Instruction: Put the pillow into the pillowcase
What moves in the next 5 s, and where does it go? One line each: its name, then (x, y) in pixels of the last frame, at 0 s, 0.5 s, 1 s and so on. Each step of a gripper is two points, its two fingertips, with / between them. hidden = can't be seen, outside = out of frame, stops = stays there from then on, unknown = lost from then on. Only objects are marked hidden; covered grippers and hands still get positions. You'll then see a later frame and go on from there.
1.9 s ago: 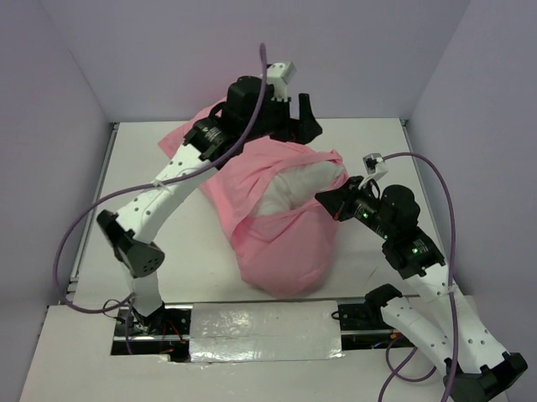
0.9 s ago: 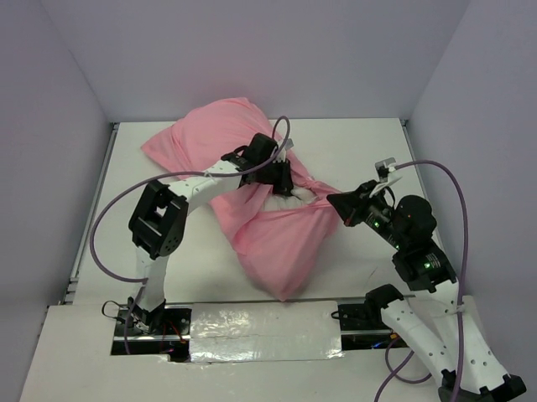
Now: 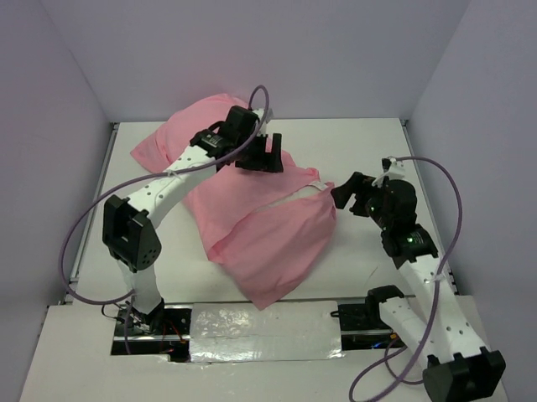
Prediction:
pink rose-patterned pillowcase: (240, 197) (237, 198) (234, 197) (232, 196) (229, 194) (229, 194) (229, 193) (232, 185) (232, 184) (239, 175) (247, 167)
robot's left gripper: (259, 167)/(282, 170) (245, 191)/(253, 191) (240, 189)/(242, 189) (235, 184)/(236, 184) (224, 165)/(247, 162) (221, 169)/(246, 170) (173, 166)/(199, 158) (146, 189)/(173, 176) (132, 184)/(157, 167) (114, 182)/(134, 161) (118, 189)/(136, 167)
robot's right gripper: (333, 190)/(355, 195) (328, 196)/(341, 204) (312, 203)/(312, 203) (343, 179)/(343, 180) (312, 185)/(331, 181) (282, 200)/(296, 198) (289, 188)/(289, 188) (254, 142)/(254, 142) (274, 155)/(301, 149) (197, 224)/(216, 202) (280, 177)/(304, 176)

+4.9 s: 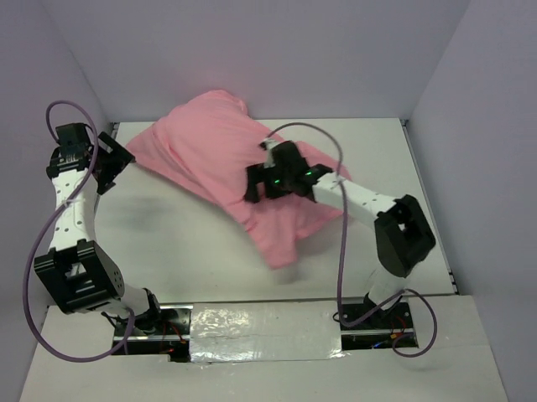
pink rose-patterned pillowcase: (244, 168) (257, 164) (267, 162) (268, 162) (269, 162) (268, 159) (263, 154) (262, 153) (256, 134) (269, 158) (284, 184)
robot's left gripper: (115, 183)/(133, 161) (141, 218)/(156, 197) (139, 207)/(152, 186) (148, 191)/(160, 175) (164, 187)/(164, 187) (153, 173)/(153, 173) (144, 143)/(144, 143) (142, 144)/(142, 144) (130, 115)/(130, 115) (19, 17)/(19, 17) (5, 32)/(5, 32)
robot's right gripper: (247, 198)/(269, 192) (290, 174)/(314, 173) (329, 164)/(354, 167) (343, 171)/(367, 177) (352, 188)/(376, 197) (343, 222)/(365, 232) (335, 209)/(362, 204) (357, 204)/(376, 199) (389, 168)/(389, 168) (524, 66)/(524, 66) outside

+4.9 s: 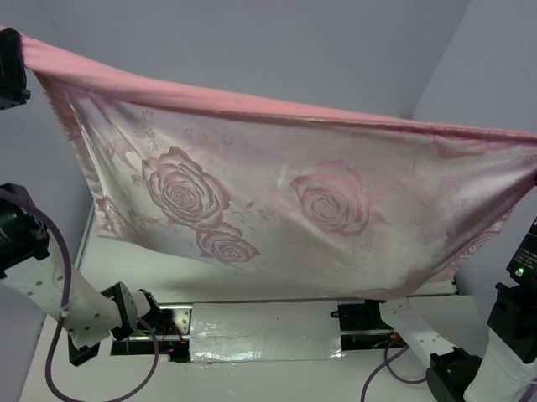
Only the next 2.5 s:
pink rose-patterned pillowcase: (285, 183) (273, 198) (263, 211) (270, 210) (275, 209) (275, 209)
robot's left gripper: (5, 26)/(5, 26) outside (86, 122)/(86, 122) (112, 121)/(132, 102) (113, 139)/(137, 121) (101, 144)/(127, 126)
robot's right gripper: outside outside (425, 94)/(425, 94) (342, 129)/(370, 125) (356, 130)/(386, 134) (395, 142)/(429, 155)

